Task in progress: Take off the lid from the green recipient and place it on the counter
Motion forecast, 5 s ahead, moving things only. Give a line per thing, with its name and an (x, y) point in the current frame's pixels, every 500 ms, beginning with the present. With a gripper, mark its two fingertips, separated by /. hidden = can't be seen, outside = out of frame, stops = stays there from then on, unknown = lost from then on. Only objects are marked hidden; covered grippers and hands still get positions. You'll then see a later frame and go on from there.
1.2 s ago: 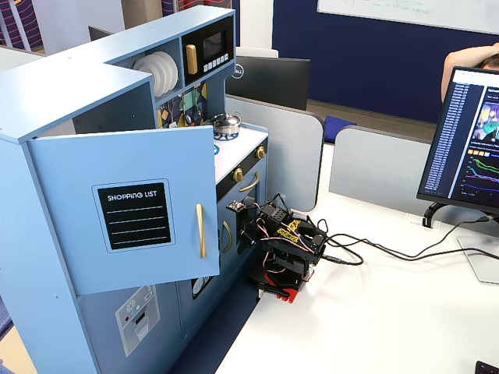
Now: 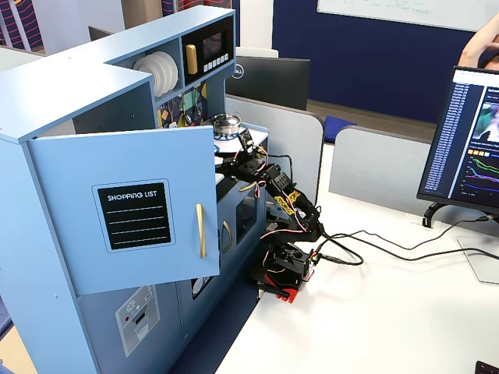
green lid: hidden hidden hidden hidden hidden hidden (207, 129) (211, 150) (214, 153) stops
black robot gripper: (206, 168)/(209, 154) (193, 160)/(200, 148) (188, 156)/(198, 146) (189, 156)/(195, 150) (192, 150)/(195, 146) (197, 136)/(200, 132) (202, 129)/(205, 126) (206, 150)/(210, 145) (208, 151)/(216, 144) (216, 166)/(223, 159) (226, 254)/(225, 252)

